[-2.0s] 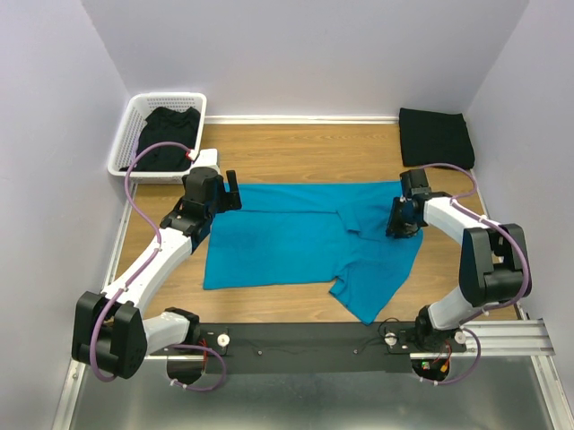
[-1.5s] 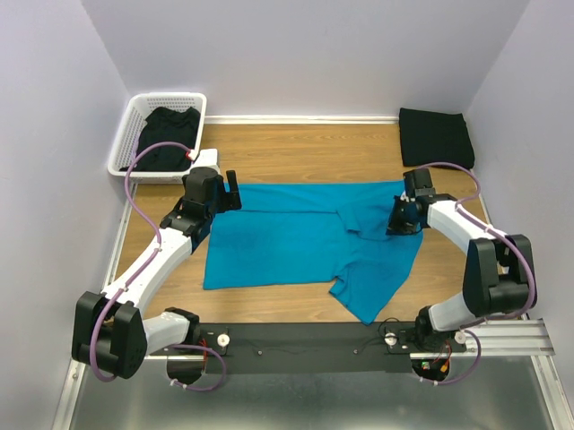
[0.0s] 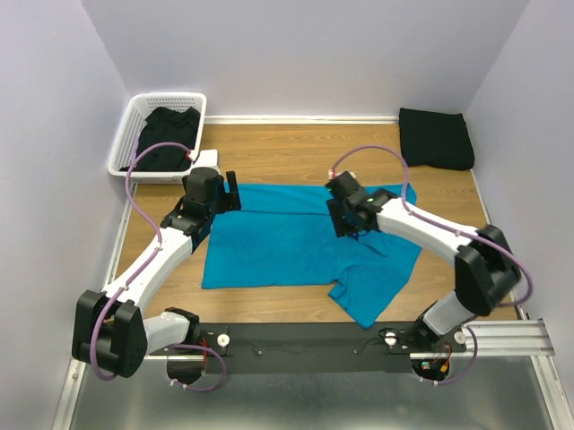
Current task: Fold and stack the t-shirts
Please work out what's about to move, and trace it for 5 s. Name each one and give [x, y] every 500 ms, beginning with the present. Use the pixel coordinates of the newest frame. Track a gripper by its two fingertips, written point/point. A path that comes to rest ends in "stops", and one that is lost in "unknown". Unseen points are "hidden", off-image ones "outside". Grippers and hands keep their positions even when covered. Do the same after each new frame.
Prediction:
robot's left gripper: [209, 196]/[235, 194] [193, 199]/[220, 193] [193, 199]/[219, 193] [193, 199]/[219, 193] [196, 200]/[222, 195] [199, 202]/[225, 197] [218, 189]/[235, 184] [220, 203]/[230, 199] [212, 208]/[228, 200] [226, 199]/[245, 191] [233, 195]/[250, 188]
robot's right gripper: [341, 230]/[355, 226] [341, 235]/[347, 230] [347, 234]/[350, 231] [349, 229]/[349, 229] [342, 234]/[344, 233] [344, 220]/[354, 217] [383, 203]/[393, 207] [395, 208]/[402, 213] [401, 204]/[408, 209] [379, 197]/[386, 200] [378, 190]/[385, 194]

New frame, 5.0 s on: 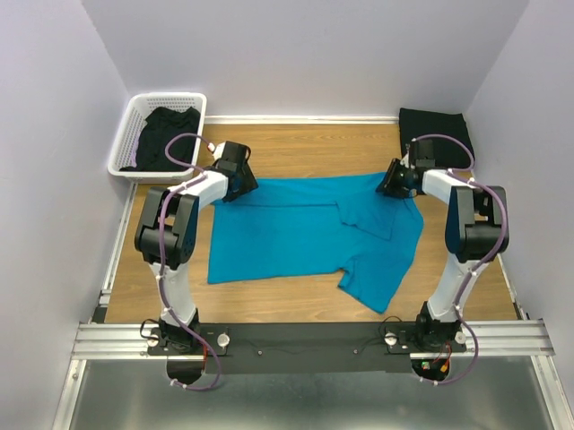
teal t-shirt: [317, 231] [317, 220] [317, 219] [317, 219] [317, 220] [317, 220] [317, 220] [317, 220] [317, 220] [319, 217] [320, 206]
robot's left gripper: [233, 195]/[250, 187] [221, 182]/[243, 173] [203, 251]/[225, 239] [205, 268]/[224, 257] [217, 263]/[218, 263] [218, 260]/[218, 260] [219, 257]/[219, 257] [219, 257]/[219, 257] [219, 257]/[219, 257] [208, 249]/[208, 249] [210, 219]/[210, 219]
robot's right gripper: [378, 190]/[385, 194] [372, 179]/[385, 184] [389, 206]/[410, 214] [391, 216]/[413, 223] [391, 221]/[413, 228] [395, 240]/[412, 247] [405, 241]/[420, 248] [404, 242]/[416, 249] [402, 243]/[406, 246] [406, 239]/[406, 239] [404, 214]/[404, 214]

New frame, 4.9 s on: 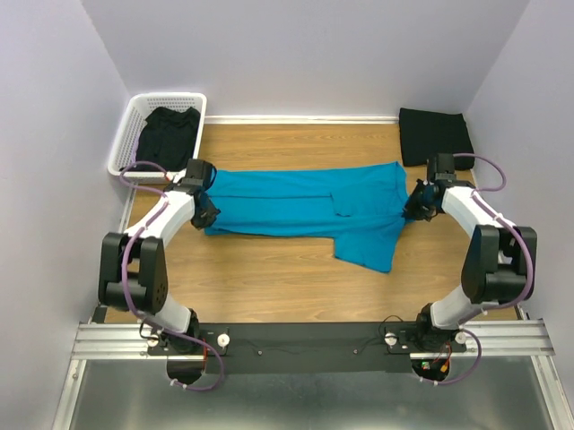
teal t-shirt: [319, 207] [321, 203] [322, 201] [323, 201] [323, 201] [323, 201] [323, 200] [323, 200] [320, 196] stops
robot's left gripper: [209, 223]/[209, 223] [208, 208]/[208, 208] [216, 199]/[216, 199] [218, 204]/[218, 204] [207, 196]/[226, 187] [197, 194]/[220, 186] [192, 201]/[216, 194] [189, 199]/[212, 191] [188, 199]/[211, 192] [189, 200]/[212, 193] [199, 207]/[221, 201]
robot's right gripper: [405, 215]/[405, 215] [404, 210]/[404, 210] [409, 211]/[409, 211] [410, 211]/[410, 211] [407, 200]/[418, 206] [383, 243]/[396, 250] [381, 253]/[392, 260] [385, 227]/[385, 227] [379, 175]/[379, 175] [375, 156]/[375, 156] [372, 158]/[376, 160]

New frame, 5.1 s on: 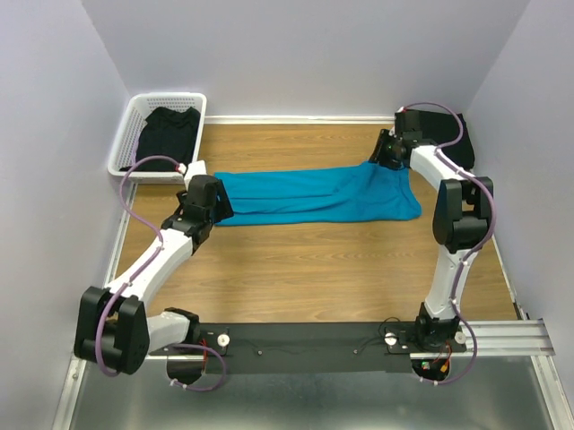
robot's left gripper: [203, 211]/[225, 205] [215, 222]/[224, 217] [222, 224]/[225, 222] [220, 225]/[223, 223] [214, 233]/[218, 230] [210, 219]/[221, 210] [214, 211]/[223, 202] [215, 213]/[220, 207] [214, 207]/[218, 204] [214, 194]/[214, 194] [211, 204]/[215, 201]
robot's right gripper: [369, 161]/[378, 165] [296, 191]/[310, 181] [272, 214]/[285, 196] [277, 208]/[290, 190] [289, 188]/[304, 173] [305, 191]/[321, 180] [319, 212]/[336, 203] [321, 214]/[338, 205] [321, 215]/[338, 206] [321, 215]/[338, 206] [316, 209]/[333, 199]

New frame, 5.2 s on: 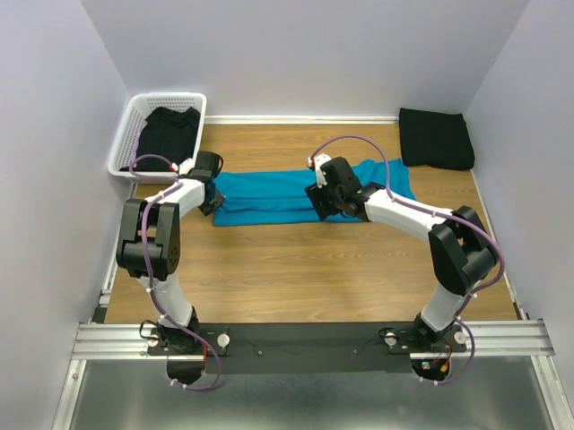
robot's left gripper: [210, 210]/[216, 205] [212, 207]/[215, 204] [211, 198]/[211, 198] [213, 185]/[213, 185] [214, 189]/[214, 189] [214, 189]/[214, 189] [213, 190]/[213, 190] [212, 191]/[212, 191] [210, 192]/[213, 190] [207, 179]/[224, 168] [228, 209]/[240, 203]
robot's right gripper: [317, 210]/[333, 201] [318, 213]/[334, 203] [318, 214]/[334, 204] [310, 206]/[325, 195] [332, 179]/[344, 174] [333, 187]/[342, 184] [343, 179]/[343, 179] [361, 169]/[361, 169] [354, 169]/[358, 169] [379, 156]/[390, 158] [381, 184]/[392, 188]

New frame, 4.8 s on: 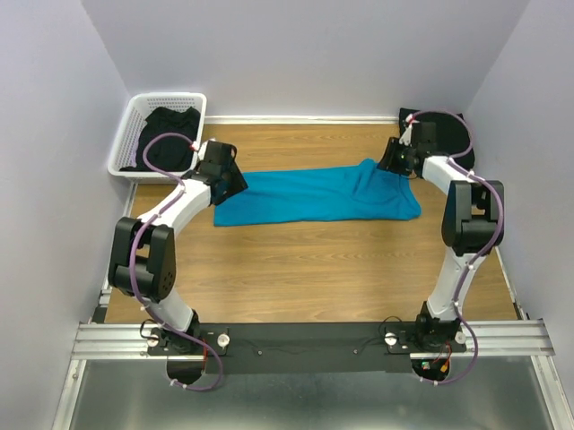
teal t-shirt: [317, 194] [317, 195] [321, 217] [322, 228] stops
robot's left gripper: [226, 194]/[242, 187] [223, 214]/[235, 208] [222, 236]/[234, 228] [227, 226]/[244, 217] [316, 189]/[333, 191] [339, 198]/[352, 204] [348, 203]/[356, 206] [350, 207]/[350, 207] [345, 206]/[345, 206] [341, 203]/[341, 203] [336, 204]/[336, 204]
robot's right gripper: [378, 168]/[388, 170] [397, 202]/[406, 207] [417, 227]/[423, 235] [392, 193]/[401, 198] [376, 182]/[384, 186] [374, 184]/[381, 187] [372, 186]/[379, 189] [367, 186]/[373, 189] [366, 185]/[366, 185] stops

